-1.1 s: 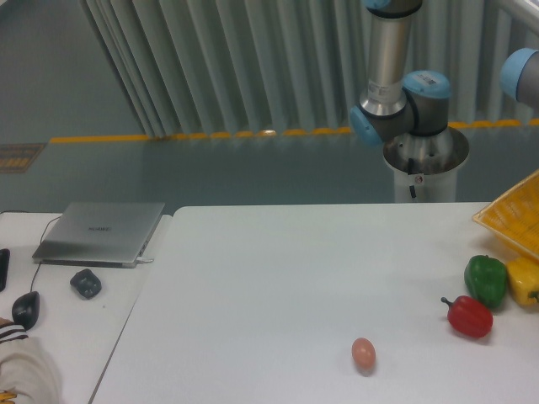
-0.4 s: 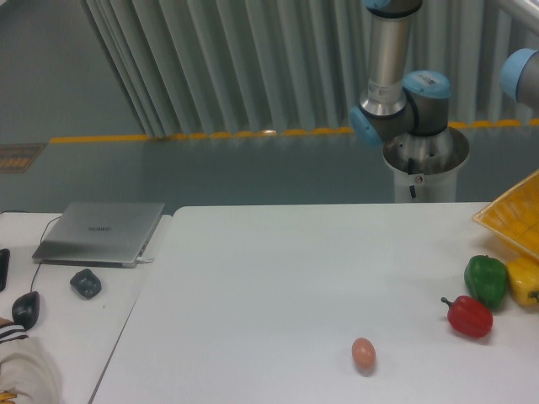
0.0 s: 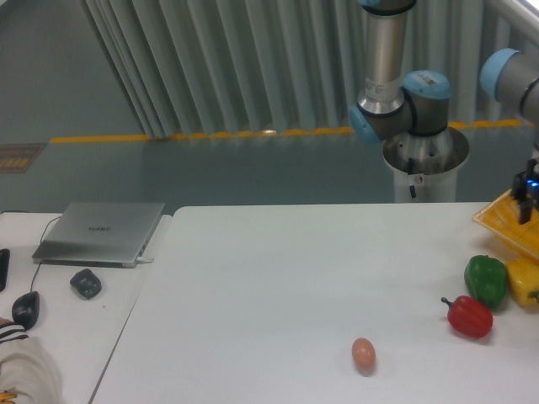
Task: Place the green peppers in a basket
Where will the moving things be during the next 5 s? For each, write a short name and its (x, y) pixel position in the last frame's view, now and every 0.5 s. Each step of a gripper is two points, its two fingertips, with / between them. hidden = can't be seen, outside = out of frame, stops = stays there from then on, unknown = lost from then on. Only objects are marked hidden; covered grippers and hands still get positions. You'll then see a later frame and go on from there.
green bell pepper: (486, 281) (486, 281) (486, 281) (486, 281) (486, 281) (486, 281) (487, 283) (487, 282) (486, 263) (510, 228) (537, 205)
gripper: outside/(522, 223) (509, 260)/(472, 232) (498, 274)/(455, 251) (503, 280)/(460, 258) (504, 285)/(461, 263) (506, 290)/(463, 267) (511, 295)/(468, 272) (499, 292)/(476, 280) (488, 273)/(468, 264) (522, 237)/(502, 227) outside

